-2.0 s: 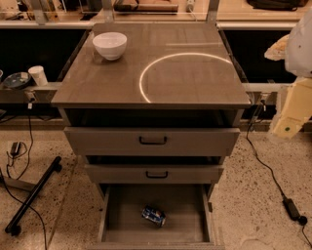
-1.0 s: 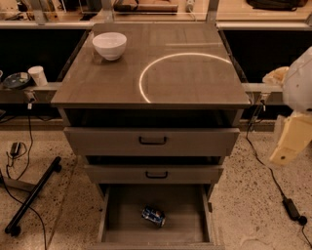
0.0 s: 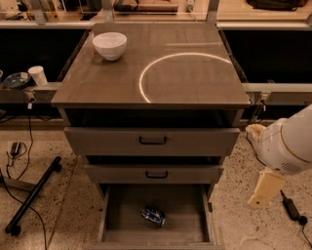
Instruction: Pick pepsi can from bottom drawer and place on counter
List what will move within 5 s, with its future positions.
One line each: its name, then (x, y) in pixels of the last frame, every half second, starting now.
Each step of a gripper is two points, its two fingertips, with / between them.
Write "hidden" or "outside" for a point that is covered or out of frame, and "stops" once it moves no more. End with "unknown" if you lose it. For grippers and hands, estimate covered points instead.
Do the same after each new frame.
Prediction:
robot gripper with yellow fingers: (252, 206)/(247, 129) (246, 217)/(243, 140) (241, 228)/(240, 152) (239, 236)/(239, 164) (237, 244)/(238, 176) (236, 248)/(237, 185) (235, 248)/(236, 187) (231, 248)/(231, 198) (226, 248)/(227, 210) (223, 248)/(225, 214) (220, 248)/(224, 216)

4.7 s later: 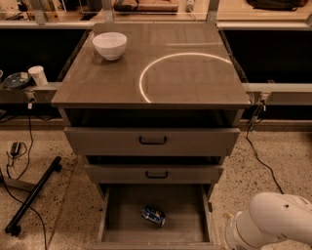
robot gripper with yellow fingers: (223, 248)/(225, 214) (219, 248)/(223, 216) (213, 248)/(219, 220) (206, 248)/(216, 225) (202, 248)/(215, 224) (198, 248)/(212, 214) (195, 248)/(210, 204) (194, 246)/(209, 197) (194, 242)/(209, 194) (194, 232)/(209, 186) (194, 224)/(210, 182)

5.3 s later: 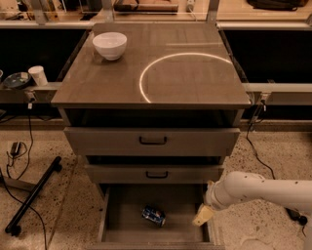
robot gripper with yellow fingers: (194, 224)/(209, 182) (195, 224)/(208, 183) (195, 224)/(207, 183) (197, 223)/(206, 184) (199, 222)/(205, 185) (200, 222)/(204, 186) (199, 225)/(204, 189) (199, 228)/(204, 192) (196, 229)/(205, 193) (192, 231)/(204, 193) (190, 234)/(202, 196)

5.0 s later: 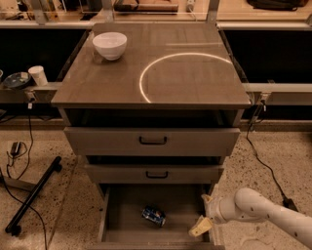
robot gripper with yellow fingers: (190, 234)/(202, 196) (187, 237)/(200, 199) (187, 241)/(200, 204) (184, 236)/(198, 200) (182, 232)/(195, 196) (178, 229)/(192, 194) (174, 230)/(188, 194) (167, 231)/(180, 194) (156, 233)/(170, 194) (153, 234)/(166, 195) (146, 237)/(157, 196)

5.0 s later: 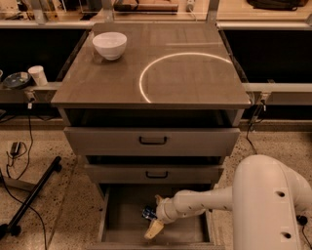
robot gripper with yellow fingers: (146, 237)/(157, 196) (145, 236)/(156, 195) (144, 230)/(154, 190) (144, 224)/(154, 186) (143, 224)/(154, 186) (147, 227)/(158, 189) (150, 230)/(162, 193) (149, 231)/(161, 195) (145, 235)/(157, 198) (142, 237)/(154, 202) (142, 235)/(153, 204)

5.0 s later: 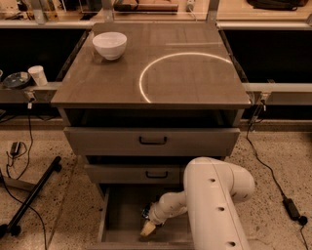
blue pepsi can: (154, 216) (153, 222) (153, 223) (153, 222) (153, 220) (153, 218) (154, 216) (154, 214) (154, 211) stops
robot gripper with yellow fingers: (142, 235)/(153, 204) (142, 229)/(149, 208) (142, 228)/(149, 209) (142, 228)/(149, 209) (142, 226)/(149, 207) (142, 225)/(148, 206) (143, 223)/(150, 204) (143, 220)/(150, 201) (143, 218)/(149, 198) stops

